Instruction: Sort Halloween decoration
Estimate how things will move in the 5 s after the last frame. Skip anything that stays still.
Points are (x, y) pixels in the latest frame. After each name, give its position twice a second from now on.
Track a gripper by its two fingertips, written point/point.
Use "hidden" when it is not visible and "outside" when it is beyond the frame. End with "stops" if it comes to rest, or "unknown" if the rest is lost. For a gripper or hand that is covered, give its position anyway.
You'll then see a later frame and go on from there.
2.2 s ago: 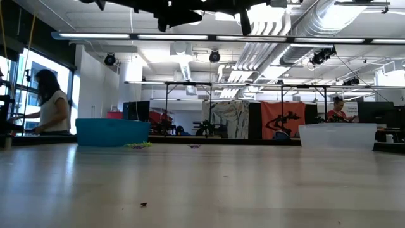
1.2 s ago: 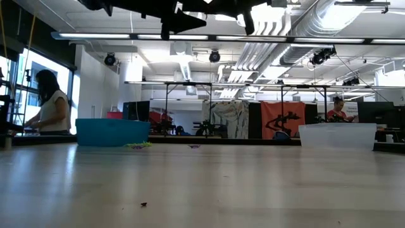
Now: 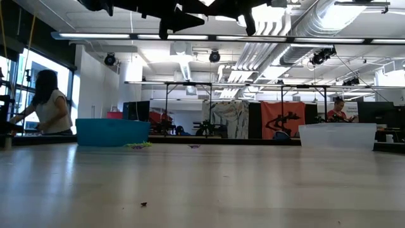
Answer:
dark toy spider: (207, 13) (189, 28) (171, 42) (186, 17) hidden hidden hidden (233, 27) (268, 65) (312, 110) hidden
robot's left gripper: (205, 21)/(210, 12) (207, 18)/(208, 16) (171, 41)/(171, 41) (186, 18)/(186, 18) (218, 11)/(218, 11) (215, 9)/(215, 9) (214, 12)/(214, 11) (205, 19)/(207, 12) (160, 59)/(163, 48) (157, 61)/(161, 49) (159, 54)/(163, 41)
robot's right gripper: (206, 12)/(206, 12) (205, 11)/(205, 11) (226, 20)/(232, 29) (228, 4)/(231, 21) outside/(213, 10) (212, 1)/(213, 7) (213, 5)/(213, 6) (218, 11)/(218, 11) (270, 83)/(270, 83) (318, 116)/(318, 116) (328, 141)/(328, 141)

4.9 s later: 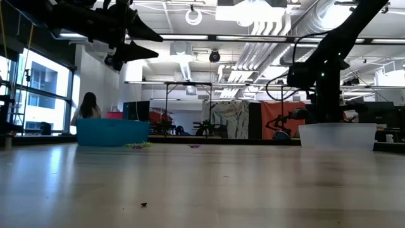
purple toy spider: (137, 148) (137, 148) (137, 148) (137, 148) (137, 148) (137, 148) (137, 148) (137, 148) (156, 118) (188, 52) (198, 31)
robot's left gripper: (159, 55)/(163, 41) (160, 53)/(163, 40) (160, 53)/(163, 40) (161, 51)/(164, 37) (146, 100)/(149, 96) (144, 127)/(140, 129) (142, 142)/(133, 148) (137, 150)/(132, 152) (152, 128)/(152, 128) (191, 45)/(191, 45) (195, 33)/(195, 33)
robot's right gripper: (327, 137)/(327, 137) (325, 135)/(328, 135) (297, 96)/(309, 100) (259, 10)/(260, 25) (252, 23)/(255, 37) (246, 39)/(250, 52) (243, 37)/(247, 51) (243, 35)/(246, 49) (240, 23)/(243, 39) outside/(218, 1) (204, 12)/(205, 24)

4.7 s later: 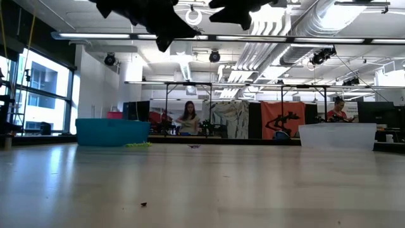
purple toy spider: (198, 32) (198, 30) (198, 29) (198, 28) (211, 38) (229, 51) hidden hidden hidden hidden hidden
robot's left gripper: (194, 35)/(194, 35) (195, 32)/(195, 32) (196, 32)/(196, 32) (197, 30)/(197, 30) (196, 31)/(196, 30) (164, 67)/(164, 60) (154, 84)/(157, 74) (163, 68)/(166, 56) (163, 67)/(166, 55) (161, 54)/(163, 42) (162, 26)/(162, 13)
robot's right gripper: (210, 7)/(211, 19) (201, 19)/(202, 30) (199, 24)/(200, 31) (198, 26)/(198, 30) (198, 28)/(198, 28) (243, 63)/(243, 63) (331, 116)/(331, 116) (326, 136)/(327, 136) (323, 139)/(330, 139) (286, 87)/(297, 89) outside/(252, 7)

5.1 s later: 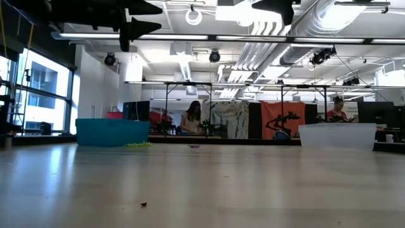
robot's left gripper: (162, 25)/(163, 12) (162, 24)/(163, 10) (162, 24)/(163, 11) (163, 29)/(163, 15) (163, 29)/(163, 14) (163, 29)/(163, 14) (163, 29)/(163, 14) (162, 30)/(163, 15) (162, 33)/(163, 18) (163, 24)/(164, 10) (179, 29)/(182, 17)
robot's right gripper: outside/(252, 7) outside/(270, 19) outside outside outside outside (377, 127)/(377, 127) outside outside (395, 140)/(395, 140) (257, 31)/(257, 31)

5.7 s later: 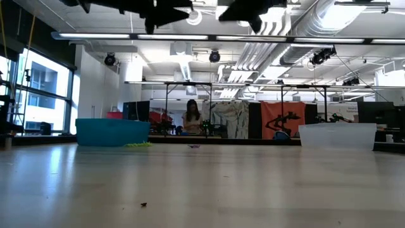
small dark decoration: (220, 20) (283, 94) hidden hidden hidden hidden hidden hidden hidden hidden hidden
robot's left gripper: (189, 15)/(192, 4) (154, 24)/(157, 17) (150, 25)/(154, 18) (150, 26)/(154, 19) (150, 27)/(154, 19) (150, 27)/(154, 19) (153, 20)/(156, 11) (165, 45)/(170, 38) (189, 107)/(193, 107) (195, 142)/(198, 144) (193, 152)/(195, 154)
robot's right gripper: (220, 20)/(220, 20) (288, 98)/(288, 98) (327, 122)/(327, 122) (328, 140)/(328, 140) (323, 140)/(333, 138) (296, 93)/(307, 96) outside/(260, 11) outside/(258, 11) (244, 19)/(246, 32) (240, 27)/(243, 39) (240, 27)/(243, 39)

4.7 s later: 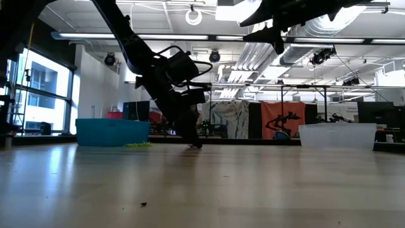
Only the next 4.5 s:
purple toy spider: (194, 146) (187, 146) (202, 45) hidden hidden hidden hidden (282, 63) hidden hidden
robot's left gripper: (197, 144)/(200, 147) (192, 146)/(192, 146) (206, 52)/(206, 52) outside outside outside outside (168, 39)/(169, 30) (161, 54)/(162, 42) (165, 29)/(165, 17)
robot's right gripper: (240, 27)/(243, 39) (240, 28)/(243, 40) (239, 17)/(240, 30) outside/(217, 2) outside/(213, 0) outside/(214, 2) (215, 2)/(215, 2) (282, 60)/(282, 60) (324, 106)/(324, 106) (332, 133)/(332, 133)

